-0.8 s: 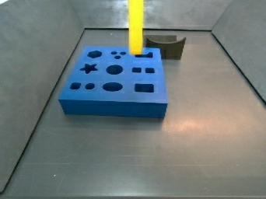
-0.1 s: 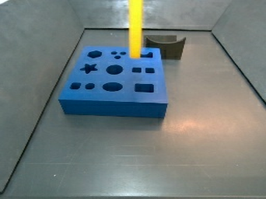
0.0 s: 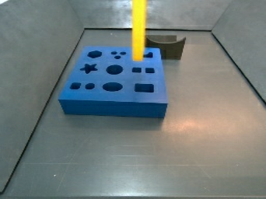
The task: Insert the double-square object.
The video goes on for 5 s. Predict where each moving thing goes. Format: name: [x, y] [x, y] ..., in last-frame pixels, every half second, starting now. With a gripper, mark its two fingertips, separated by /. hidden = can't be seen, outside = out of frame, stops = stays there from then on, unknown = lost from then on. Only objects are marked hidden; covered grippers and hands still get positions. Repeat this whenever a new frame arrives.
yellow double-square peg: [139, 19] [154, 18] [164, 18] [160, 21] [156, 23] [152, 26] [151, 27] [152, 30] [151, 34] [148, 40] [144, 47]
robot gripper: outside outside outside outside [164, 2]/[155, 0] [158, 8]/[153, 5] [156, 9]/[154, 6] [155, 13]/[154, 10] [153, 18]/[152, 14] [149, 24]/[149, 20] [144, 32]/[144, 28]

